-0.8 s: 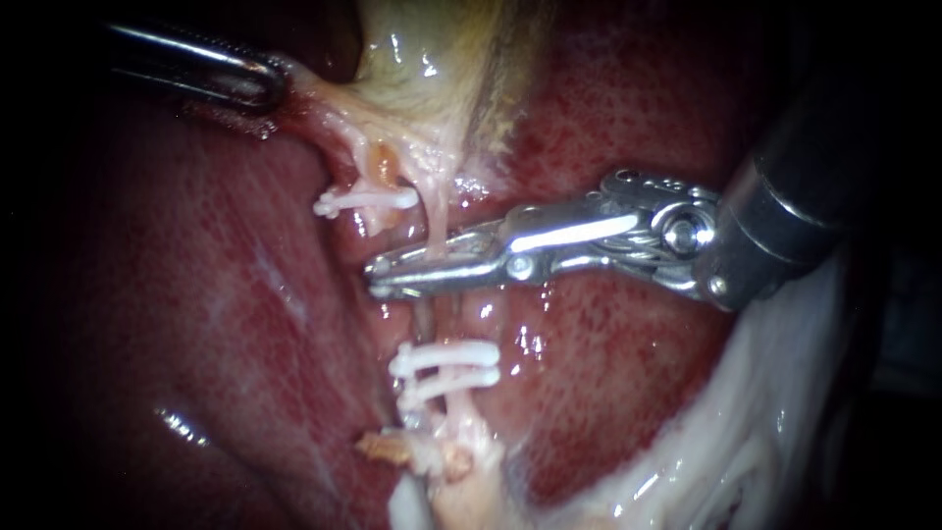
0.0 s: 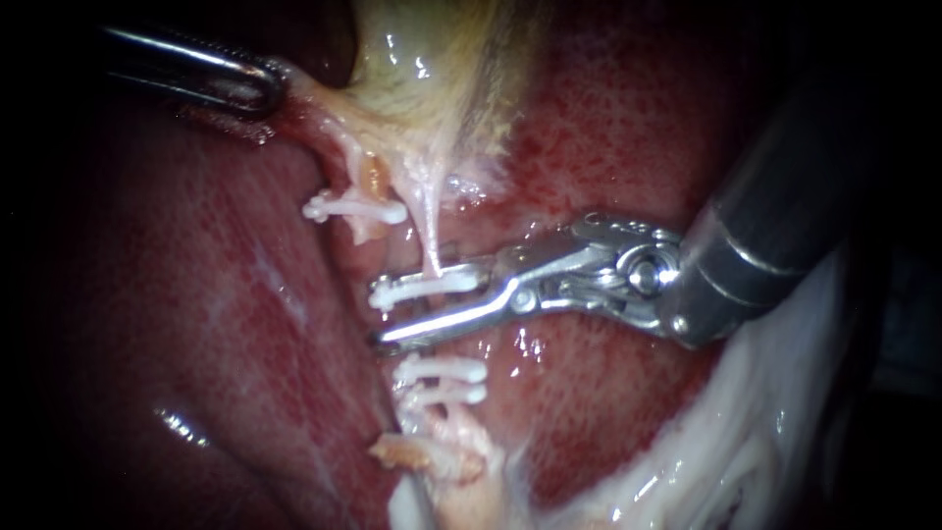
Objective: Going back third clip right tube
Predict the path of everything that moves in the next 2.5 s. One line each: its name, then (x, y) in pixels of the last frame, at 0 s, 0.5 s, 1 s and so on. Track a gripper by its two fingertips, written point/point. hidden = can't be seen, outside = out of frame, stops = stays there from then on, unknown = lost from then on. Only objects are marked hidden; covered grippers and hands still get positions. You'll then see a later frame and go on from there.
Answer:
white surgical clip: (424, 289) (428, 267) (427, 262) (425, 264) (439, 266) (461, 266)
gallbladder with tubes: (418, 97) (419, 95) (418, 94) (417, 94) (430, 98) (449, 103)
left gripper: (281, 75)/(274, 102) (281, 78)/(274, 104) (276, 79)/(269, 106) (273, 81)/(265, 108) (298, 100)/(291, 125) (340, 127)/(331, 150)
right gripper: (375, 284)/(377, 343) (403, 254)/(398, 308) (443, 254)/(450, 327) (528, 242)/(532, 328) (587, 234)/(586, 328) (589, 238)/(589, 334)

